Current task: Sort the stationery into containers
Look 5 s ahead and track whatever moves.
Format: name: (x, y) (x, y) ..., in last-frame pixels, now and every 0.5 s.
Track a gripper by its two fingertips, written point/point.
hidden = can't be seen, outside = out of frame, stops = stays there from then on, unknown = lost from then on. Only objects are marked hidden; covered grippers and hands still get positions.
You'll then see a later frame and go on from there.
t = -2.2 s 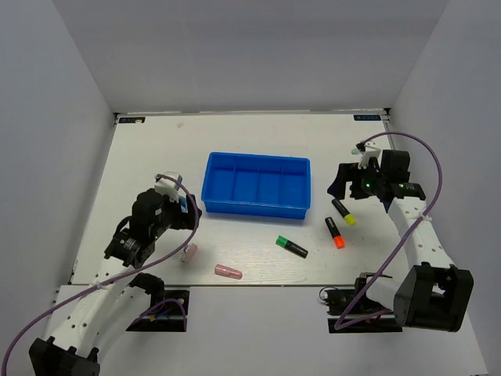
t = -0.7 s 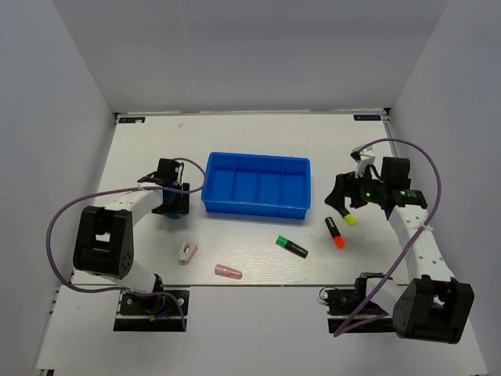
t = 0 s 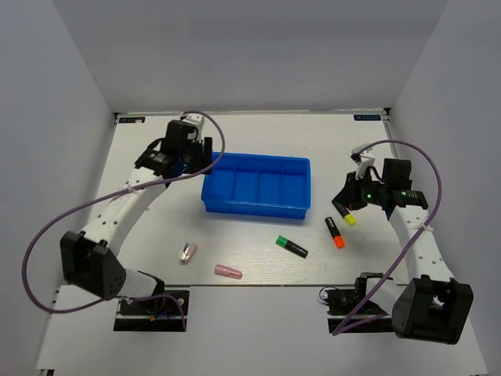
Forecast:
round blue jar: (186, 164) (212, 170) (218, 179) (218, 186) stops
small pink stapler: (188, 252) (188, 252) (188, 252) (188, 252) (188, 252) (188, 252) (214, 215) (242, 182) stops
robot's left gripper: (189, 165)/(210, 166) (210, 183)/(229, 186) (210, 177)/(231, 181) (213, 183)/(213, 183) (172, 248)/(196, 249) (185, 254)/(196, 255) (210, 215)/(220, 217) (241, 181)/(250, 183) (240, 179)/(248, 181) (203, 226)/(225, 239) (184, 241)/(207, 252)
robot's right gripper: (335, 199)/(335, 199) (337, 198)/(337, 198) (332, 202)/(342, 199) (334, 203)/(341, 201) (333, 204)/(338, 202) (333, 205)/(338, 203) (331, 206)/(338, 204) (330, 209)/(341, 205) (333, 209)/(343, 206) (356, 153)/(372, 157) (365, 148)/(371, 150)

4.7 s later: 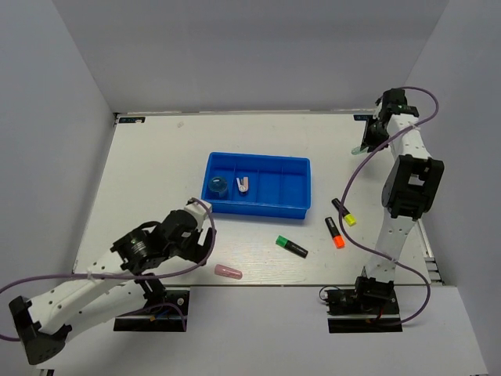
pale green correction tape: (361, 149) (361, 149) (361, 149) (362, 153) (361, 164) (361, 164) (361, 164) (361, 164) (361, 164) (354, 175) (313, 176)
robot's left gripper: (186, 239)/(209, 251) (183, 241)/(207, 253) (182, 242)/(206, 254) (182, 243)/(205, 254) (181, 242)/(205, 253) (181, 242)/(205, 253) (181, 242)/(205, 253) (181, 243)/(205, 254) (181, 243)/(205, 254) (183, 244)/(207, 254) (196, 246)/(211, 250)
robot's right gripper: (362, 150)/(368, 151) (364, 152)/(365, 152) (366, 141)/(366, 141) (365, 145)/(365, 145) (364, 158)/(364, 158) (359, 139)/(372, 134) (358, 160)/(365, 155) (359, 168)/(366, 161) (362, 170)/(365, 166) (359, 182)/(361, 179) (314, 181)/(316, 178)

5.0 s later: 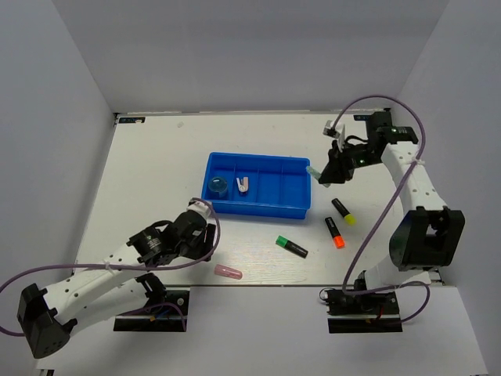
pale green correction tape: (318, 176) (269, 176) (275, 177) (265, 184) stops
pink correction tape: (229, 272) (229, 272) (229, 272) (229, 272) hidden hidden hidden hidden hidden hidden (251, 255)
robot's left gripper: (195, 246)/(212, 251) (199, 247)/(218, 249) (204, 248)/(225, 246) (212, 251)/(226, 244) (210, 266)/(228, 257) (212, 273)/(227, 264) (216, 268)/(225, 263) (211, 264)/(227, 254) (217, 265)/(227, 260) (216, 260)/(223, 255) (237, 249)/(244, 244)
robot's right gripper: (318, 181)/(320, 177) (268, 177)/(272, 177) (274, 179)/(278, 179) (270, 175)/(286, 173) (295, 177)/(314, 176) (310, 177)/(327, 179) (316, 177)/(333, 180) (318, 180)/(334, 184) (323, 178)/(339, 183) (327, 178)/(342, 184) (326, 182)/(340, 186)

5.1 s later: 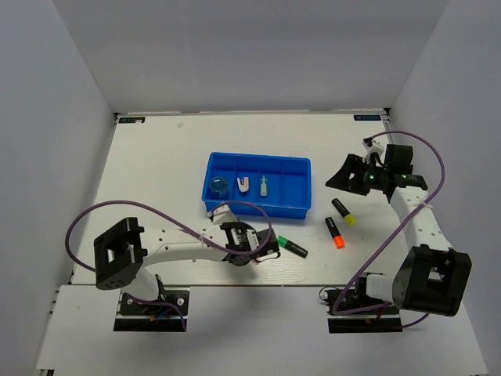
pink correction tape: (251, 255) (278, 188) (274, 184) (275, 190) stops
yellow-capped black highlighter: (344, 211) (344, 211) (344, 211) (344, 211) (344, 211) (346, 209) (345, 201) (302, 184) (293, 191) (286, 194) (286, 194)
robot's left gripper: (240, 247)/(246, 242) (271, 179)/(280, 178) (272, 175)/(280, 177) (271, 171)/(271, 171) (250, 229)/(269, 241) (233, 247)/(251, 261) (231, 248)/(248, 262) (235, 250)/(251, 265) (235, 250)/(251, 265) (242, 255)/(243, 256) (236, 248)/(253, 262)
robot's right gripper: (327, 183)/(339, 186) (337, 190)/(337, 190) (335, 195)/(349, 192) (340, 204)/(352, 200) (342, 214)/(354, 208) (342, 213)/(350, 207) (344, 211)/(349, 208) (298, 183)/(302, 182) (290, 180)/(305, 179) (316, 182)/(316, 182) (329, 227)/(342, 219)

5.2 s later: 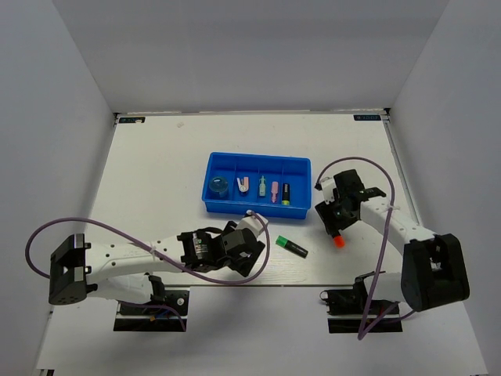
orange-capped black highlighter: (334, 233) (334, 226) (329, 204) (301, 184) (297, 190) (298, 190) (298, 190) (298, 190) hidden hidden hidden
green-capped black highlighter: (292, 247) (292, 247) (292, 247) (292, 247) (292, 247) (292, 247) (292, 247) (292, 245) (280, 213) (285, 194) (290, 191)
robot's left gripper: (235, 249)/(252, 262) (234, 249)/(252, 263) (235, 250)/(252, 263) (238, 249)/(255, 262) (264, 250)/(264, 250) (206, 227)/(230, 231) (176, 234)/(201, 236) stops
robot's right gripper: (328, 232)/(341, 224) (333, 232)/(338, 230) (325, 206)/(330, 203) (296, 184)/(301, 184) (299, 179)/(300, 178) (302, 253)/(306, 244) (292, 253)/(297, 240) (292, 246)/(294, 242) (278, 222)/(280, 216) (289, 174)/(295, 172) (290, 181)/(306, 176)

